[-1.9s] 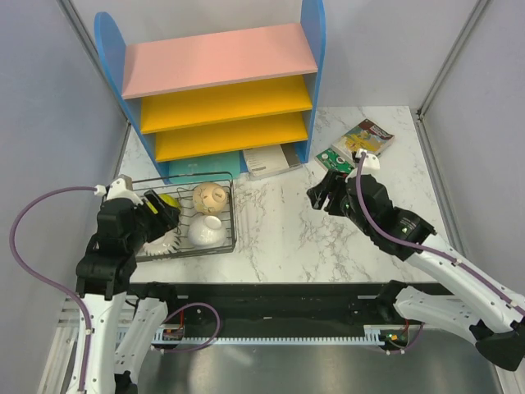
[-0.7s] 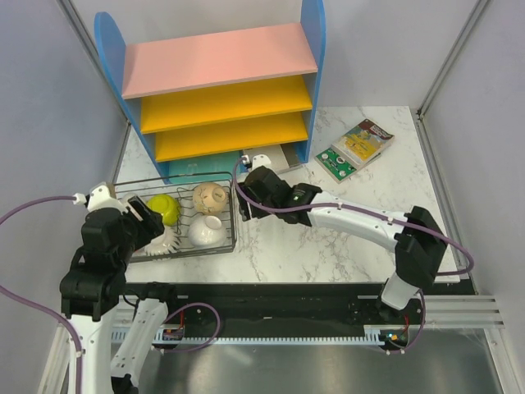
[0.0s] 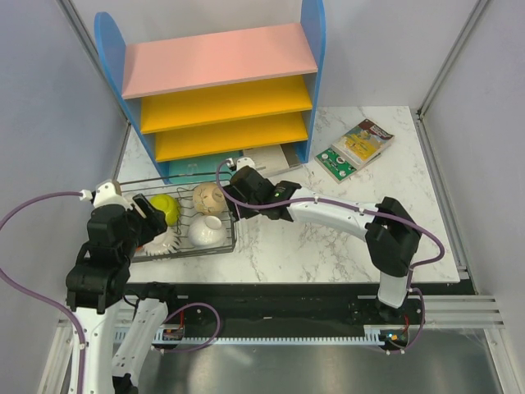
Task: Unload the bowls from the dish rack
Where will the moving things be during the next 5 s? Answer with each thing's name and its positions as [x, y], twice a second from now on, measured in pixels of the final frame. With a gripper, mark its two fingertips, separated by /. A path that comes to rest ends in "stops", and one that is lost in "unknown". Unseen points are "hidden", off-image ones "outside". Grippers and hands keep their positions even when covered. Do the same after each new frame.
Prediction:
wire dish rack: [167, 218] [167, 218] [177, 227] [197, 228] [230, 216] [245, 213] [263, 205] [269, 203] stops
beige patterned bowl: [209, 198] [209, 198] [209, 198] [225, 202] [257, 193] [272, 192] [294, 188] [300, 186] stops
large smooth white bowl: [207, 231] [207, 231] [216, 230] [236, 233] [269, 223] [283, 221] [300, 218] [305, 218] stops
lime green bowl: [163, 209] [163, 209] [165, 222] [183, 223] [216, 209] [230, 206] [250, 197] [256, 194] stops
orange bowl: [127, 240] [127, 240] [135, 258] [152, 257] [185, 239] [198, 234] [216, 221] [221, 216] stops
ribbed white bowl: [162, 240] [162, 240] [172, 252] [191, 254] [222, 240] [236, 236] [252, 227] [257, 224] stops
small white bowl: [131, 208] [131, 208] hidden hidden [185, 209] [198, 205] [219, 192] [226, 188] stops
robot's left gripper: [141, 223]/[162, 212] [146, 218]/[167, 207] [148, 220]/[168, 210] [149, 219]/[170, 209] [151, 218]/[171, 207] [155, 216]/[175, 206] [159, 216]/[178, 206] [160, 215]/[179, 206] [164, 214]/[183, 206] [167, 213]/[186, 205] [173, 209]/[191, 202]
robot's right gripper: [231, 213]/[249, 206] [228, 223]/[245, 216] [239, 213]/[239, 213] [260, 216]/[260, 216] [294, 210]/[294, 210] [303, 209]/[303, 209] [333, 210]/[333, 210] [333, 211]/[333, 211] [334, 214]/[349, 215] [338, 185]/[343, 185] [295, 184]/[312, 182]

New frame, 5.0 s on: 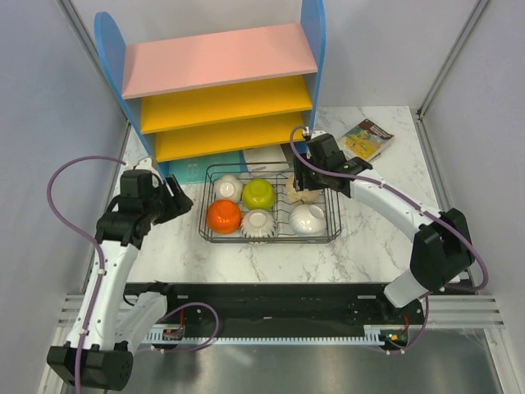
beige patterned bowl: [303, 188] [301, 188] [304, 188] [311, 189] [313, 189] stops
robot's left gripper: [173, 209]/[191, 202] [178, 206]/[196, 200] [180, 206]/[198, 200] [190, 202]/[209, 199] [219, 187]/[240, 187] [273, 179]/[291, 183] [293, 185]/[308, 189] [297, 191]/[312, 194] [296, 198]/[311, 201] [299, 197]/[313, 200] [303, 198]/[315, 201]
robot's right gripper: [295, 184]/[312, 182] [292, 180]/[308, 178] [300, 183]/[317, 180] [310, 182]/[328, 180] [313, 186]/[333, 184] [322, 166]/[347, 166] [334, 174]/[360, 174] [340, 172]/[366, 173] [341, 174]/[367, 174] [342, 177]/[368, 177] [342, 178]/[368, 178]

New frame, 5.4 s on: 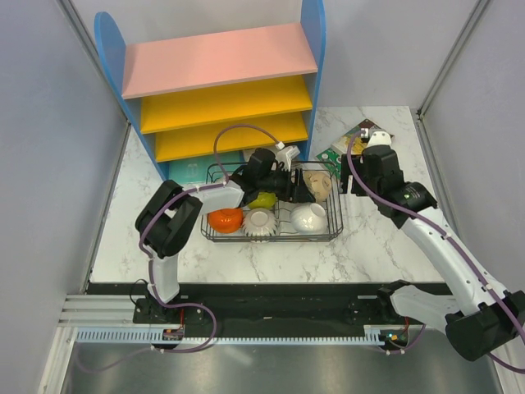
beige patterned bowl: [317, 186] [317, 186] [317, 186] [318, 185] [318, 185] [319, 185] [318, 182] [323, 175] [347, 171] [392, 207] [400, 224]
robot's left gripper: [305, 197]/[315, 200] [306, 196]/[315, 198] [312, 190]/[318, 192] [309, 192]/[318, 194] [320, 188]/[330, 190] [327, 191]/[327, 191] [323, 189]/[323, 189] [321, 174]/[321, 174] [348, 168]/[348, 168] [401, 209]/[401, 209] [404, 224]/[404, 224]
robot's right gripper: [343, 180]/[369, 179] [343, 182]/[369, 182] [343, 182]/[369, 182] [343, 184]/[369, 183] [344, 185]/[370, 185] [345, 186]/[371, 186] [345, 186]/[371, 186] [345, 185]/[371, 186] [358, 169]/[388, 174] [376, 155]/[408, 164] [377, 158]/[408, 167]

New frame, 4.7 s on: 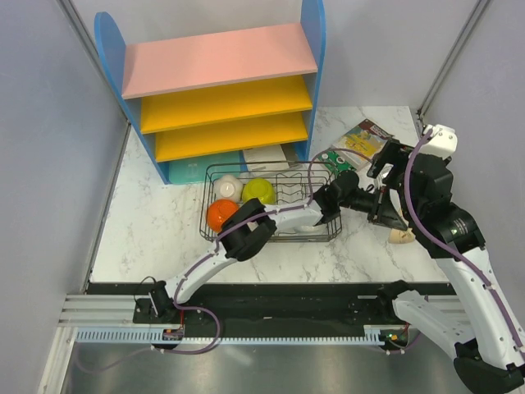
beige patterned bowl: [402, 227] [399, 223] [378, 211] [279, 171] [205, 182] [173, 215] [174, 223] [175, 221] [180, 218] stops
robot's left gripper: [407, 227]/[407, 227] [403, 224]/[403, 224] [395, 212]/[395, 212] [303, 162]/[303, 162] [203, 173]/[203, 173] [191, 211]/[191, 211] [192, 220]/[192, 220] [186, 221]/[195, 219] [183, 209]/[195, 206] [189, 190]/[203, 187] [260, 204]/[270, 207]
robot's right gripper: [377, 155]/[409, 164] [376, 161]/[407, 170] [380, 167]/[412, 177] [377, 170]/[408, 180] [367, 173]/[397, 182] [364, 177]/[393, 186] [365, 177]/[394, 185] [363, 179]/[392, 186] [361, 180]/[391, 186] [352, 183]/[380, 186] [331, 192]/[355, 190]

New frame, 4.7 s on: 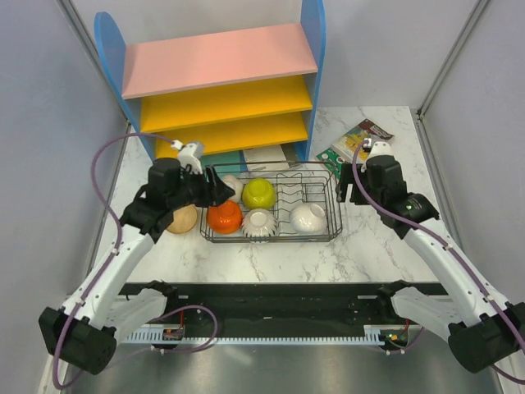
robot's left gripper: [221, 190]/[234, 191] [268, 206]/[278, 209] [276, 217]/[285, 220] [283, 220]/[291, 223] [284, 221]/[294, 224] [285, 223]/[297, 225] [294, 213]/[307, 215] [285, 215]/[299, 217] [287, 219]/[301, 221] [292, 219]/[304, 221] [301, 215]/[310, 215]
robot's right gripper: [338, 188]/[363, 188] [331, 191]/[356, 190] [330, 190]/[355, 189] [329, 190]/[354, 189] [329, 192]/[354, 190] [329, 193]/[354, 191] [329, 194]/[354, 192] stops

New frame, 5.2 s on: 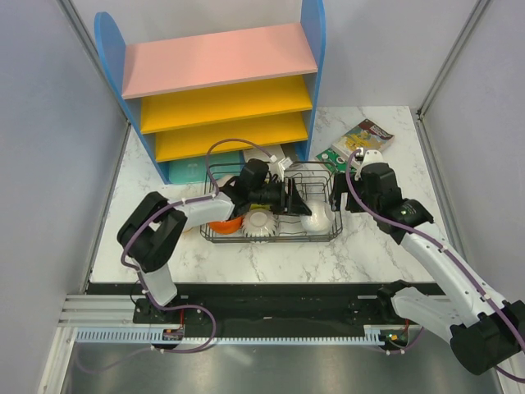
large smooth white bowl: [317, 217] [316, 215] [316, 213] [314, 198] [292, 175] [184, 194] [173, 212] [178, 216] stops
robot's left gripper: [304, 214]/[311, 213] [313, 215]/[317, 214] [320, 216]/[320, 216] [328, 203]/[328, 203] [301, 178]/[301, 178] [200, 185]/[200, 185] [189, 203]/[189, 203] [195, 209]/[196, 209] [187, 211]/[197, 208] [184, 205]/[196, 202] [213, 180]/[226, 178]

